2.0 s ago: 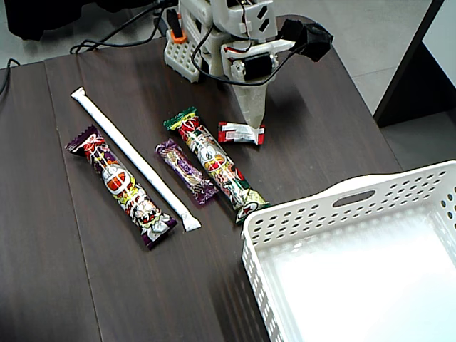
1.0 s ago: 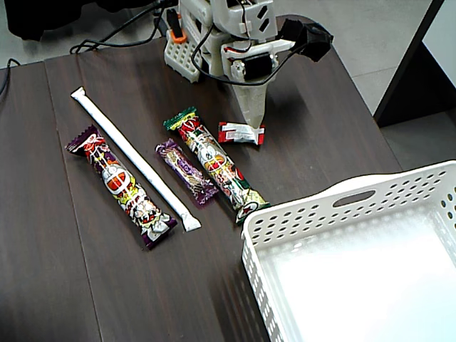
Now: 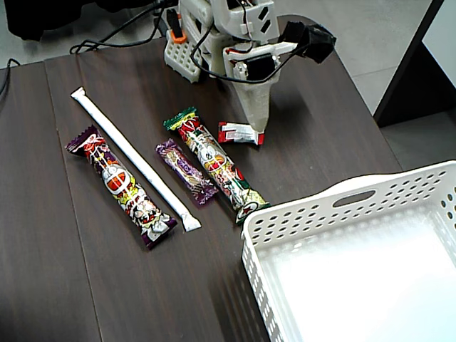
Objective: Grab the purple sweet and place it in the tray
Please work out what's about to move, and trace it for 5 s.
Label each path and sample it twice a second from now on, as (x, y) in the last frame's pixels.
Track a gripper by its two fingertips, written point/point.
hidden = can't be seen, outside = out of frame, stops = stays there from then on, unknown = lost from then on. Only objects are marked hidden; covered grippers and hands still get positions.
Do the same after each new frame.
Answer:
white robot gripper: (260, 133)/(257, 128) (224, 128)/(224, 123) (189, 123)/(190, 119) (163, 129)/(165, 125) (139, 138)/(142, 133) (123, 147)/(131, 140) (114, 158)/(127, 146) (105, 169)/(123, 152) (99, 183)/(124, 160) (94, 198)/(126, 167) (96, 201)/(125, 171)

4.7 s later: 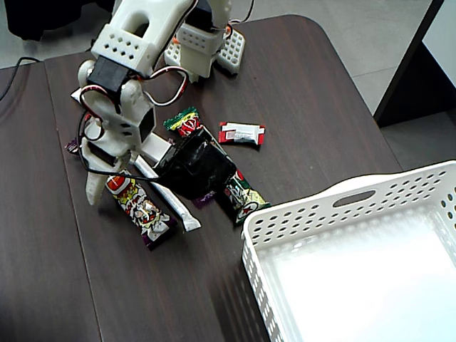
large purple snack packet: (121, 187) (120, 186) (119, 185) (121, 187) (142, 166) (214, 147) (312, 184) (367, 235) (378, 257) (373, 265) (370, 269)
white paper-wrapped straw: (135, 159) (137, 156) (139, 154) stops
white robot gripper: (93, 204)/(127, 170) (98, 199)/(124, 172) (104, 194)/(122, 175) (108, 193)/(123, 178) (128, 177)/(141, 158) (201, 163)/(206, 140) (303, 203)/(296, 178) (365, 254)/(351, 228) (382, 267)/(360, 239) (384, 260)/(350, 230) (377, 240)/(343, 213)

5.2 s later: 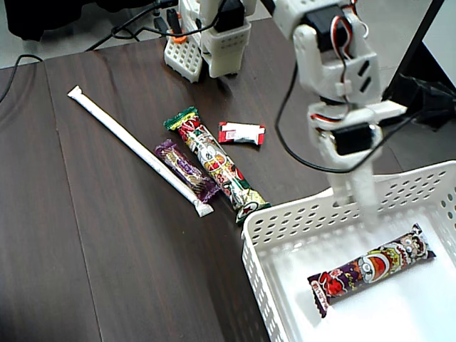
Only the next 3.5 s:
white robot gripper: (373, 228)/(342, 203) (319, 173)/(301, 156) (266, 117)/(260, 109) (251, 114)/(248, 108) (245, 124)/(243, 118) (242, 130)/(241, 125) stops

